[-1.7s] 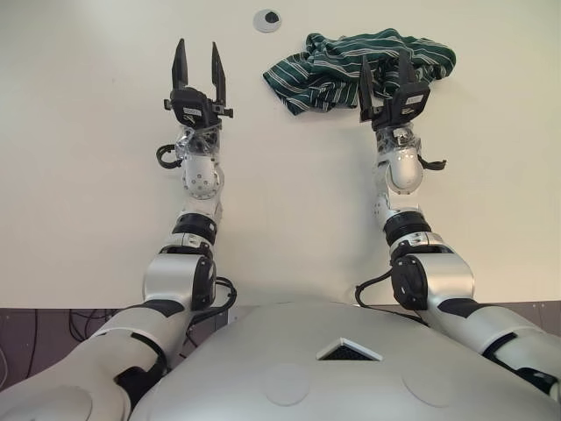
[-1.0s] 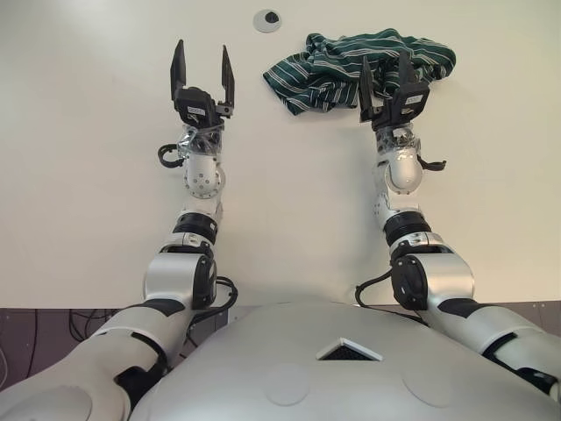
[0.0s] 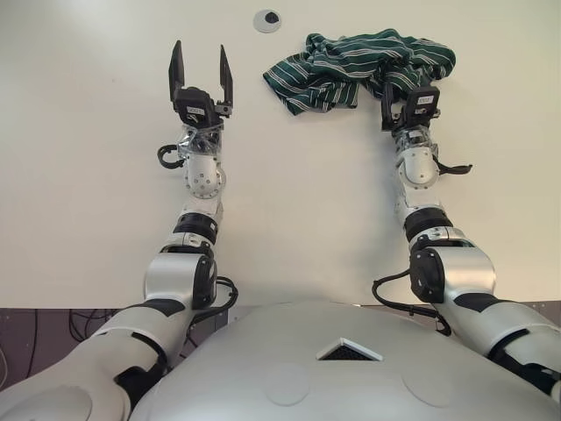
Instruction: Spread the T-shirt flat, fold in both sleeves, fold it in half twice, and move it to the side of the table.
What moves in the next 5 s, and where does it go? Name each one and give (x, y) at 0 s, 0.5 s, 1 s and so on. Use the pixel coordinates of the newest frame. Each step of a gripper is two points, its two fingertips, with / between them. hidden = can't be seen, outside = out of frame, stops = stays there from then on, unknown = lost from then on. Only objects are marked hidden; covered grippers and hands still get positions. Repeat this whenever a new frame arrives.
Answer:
green striped T-shirt: (358, 70) (349, 87) (340, 103) (355, 166) (359, 175) (337, 189) (318, 201) (316, 203) (316, 203) (316, 203) (310, 195)
left gripper: (179, 40)/(222, 45) (163, 36)/(207, 40) (148, 32)/(193, 36) (133, 0)/(192, 0) (145, 0)/(204, 0) (125, 0)/(186, 0) (152, 6)/(199, 21) (211, 70)/(236, 95) (253, 151)/(261, 174) (252, 158)/(257, 170) (239, 144)/(240, 151)
right gripper: (388, 82)/(414, 77) (368, 122)/(381, 117) (347, 161)/(349, 156) (411, 235)/(411, 227) (484, 168)/(484, 150) (342, 137)/(346, 124) (303, 130)/(306, 117) (338, 95)/(344, 81) (371, 72)/(380, 59) (370, 77)/(379, 65) (376, 80)/(384, 68)

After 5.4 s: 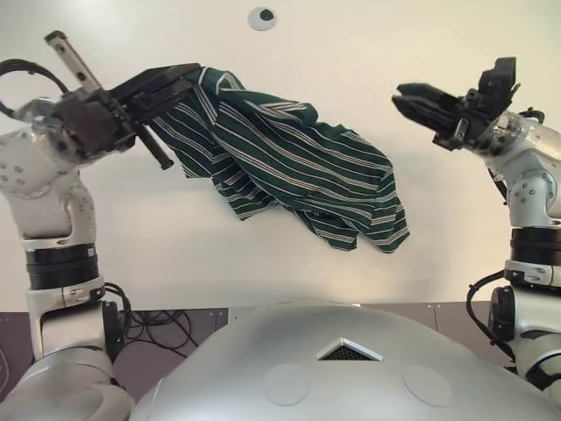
green striped T-shirt: (286, 160) (280, 163) (275, 167) (269, 156) (264, 91) (260, 26) (264, 11) (267, 31) (290, 146) (279, 192) (273, 198)
left gripper: (200, 65)/(196, 79) (191, 75)/(188, 89) (183, 84)/(179, 99) (176, 92)/(172, 107) outside outside outside outside (225, 257)/(224, 261) (201, 286)/(200, 291) (195, 245)/(196, 253)
right gripper: (392, 98)/(397, 87) (376, 118)/(380, 108) (361, 138)/(363, 129) (348, 153)/(350, 146) outside outside outside outside (388, 243)/(388, 237) (363, 268)/(364, 261) (345, 233)/(348, 218)

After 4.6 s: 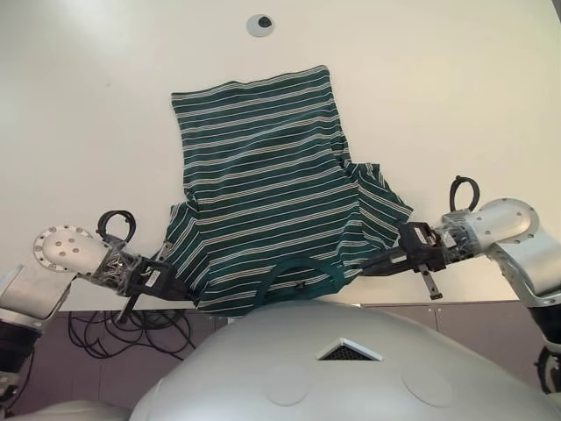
green striped T-shirt: (275, 196) (272, 199) (268, 201) (266, 192) (266, 167) (275, 163) (275, 163) (275, 163) (276, 163) stops
left gripper: (195, 293)/(194, 298) (195, 233)/(196, 242) (195, 172)/(198, 185) (198, 124)/(201, 140) (205, 96)/(204, 114) (149, 148)/(161, 161) (150, 194)/(163, 207) (153, 200)/(166, 212) (155, 202)/(162, 211) (162, 199)/(164, 204) (190, 179)/(192, 183)
right gripper: (357, 274)/(359, 267) (342, 222)/(346, 205) (326, 171)/(333, 144) (318, 131)/(327, 100) (319, 109)/(333, 82) (341, 115)/(356, 87) (353, 99)/(371, 71) (352, 102)/(370, 75) (353, 103)/(371, 75) (355, 101)/(373, 75) (364, 101)/(385, 77)

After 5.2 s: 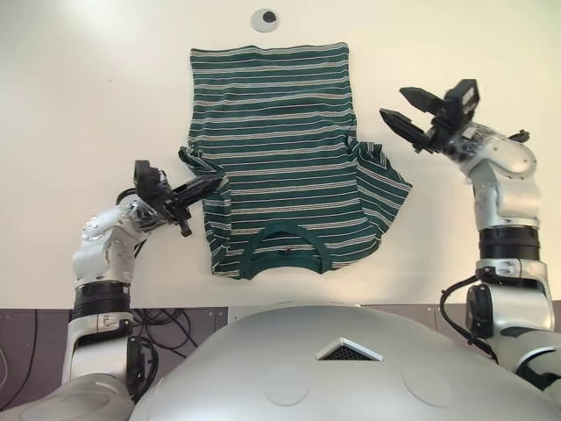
green striped T-shirt: (281, 161) (280, 161) (280, 161) (278, 161) (276, 160) (274, 160) (274, 160) (274, 160) (274, 160) (270, 160) (271, 163)
left gripper: (220, 176)/(223, 181) (234, 179)/(242, 193) (219, 154)/(230, 174) (214, 179)/(223, 199) (209, 203)/(216, 225) (203, 227)/(209, 250) (202, 232)/(207, 253) (210, 234)/(213, 263) (229, 243)/(225, 266) (235, 250)/(233, 258) (220, 220)/(220, 225)
right gripper: (380, 110)/(400, 89) (400, 180)/(414, 169) (397, 196)/(402, 187) (372, 196)/(377, 187) (347, 195)/(351, 186) (322, 194)/(325, 186) (345, 197)/(349, 190) (374, 240)/(374, 218) (356, 248)/(355, 223) (346, 245)/(347, 235) (348, 213)/(349, 206)

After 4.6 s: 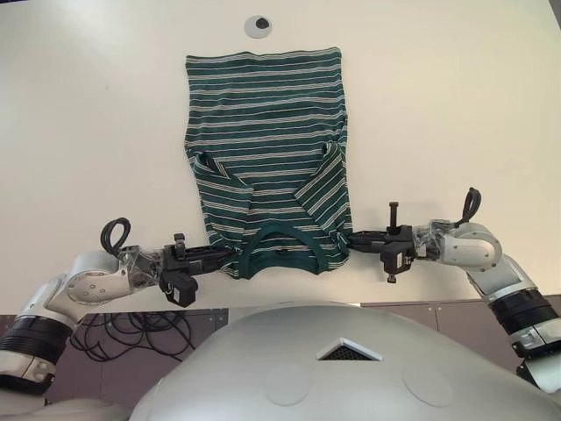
green striped T-shirt: (269, 160) (272, 164) (275, 167) (274, 153) (276, 147) (276, 146) (275, 146) (274, 146) (271, 138) stops
left gripper: (236, 251)/(234, 256) (217, 213)/(217, 218) (198, 174)/(199, 180) (195, 124)/(197, 129) (191, 92)/(202, 100) (201, 95)/(210, 105) (214, 108)/(219, 117) (227, 121)/(228, 130) (199, 78)/(208, 98) (210, 198)/(216, 226) (232, 184)/(230, 212)
right gripper: (345, 244)/(346, 238) (349, 205)/(350, 199) (352, 166)/(353, 160) (347, 121)/(350, 115) (338, 98)/(346, 92) (330, 131)/(336, 122) (323, 179)/(325, 164) (316, 226)/(314, 207) (346, 169)/(349, 149) (364, 204)/(367, 171) (343, 194)/(344, 164)

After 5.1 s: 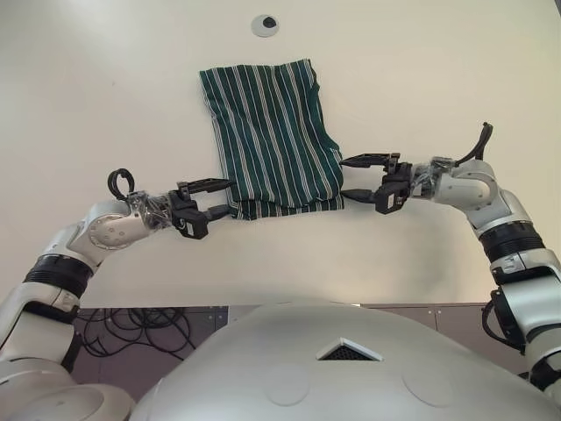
green striped T-shirt: (273, 140) (272, 146) (271, 152) (279, 193) (282, 210) (281, 202) (281, 191) (281, 179) (282, 174) (284, 169) (284, 167)
left gripper: (236, 182)/(232, 209) (234, 195)/(231, 215) (231, 209)/(230, 221) (223, 248)/(222, 259) (214, 242)/(213, 253) (208, 202)/(210, 213) (204, 158)/(211, 170) (201, 114)/(213, 127) (229, 151)/(239, 176) (236, 154)/(245, 178) (233, 144)/(247, 165)
right gripper: (339, 192)/(339, 162) (339, 198)/(339, 179) (338, 205)/(338, 195) (356, 247)/(356, 241) (360, 240)/(360, 232) (352, 199)/(355, 187) (344, 164)/(351, 145) (335, 128)/(346, 103) (315, 172)/(322, 142) (327, 139)/(338, 113) (313, 124)/(326, 96)

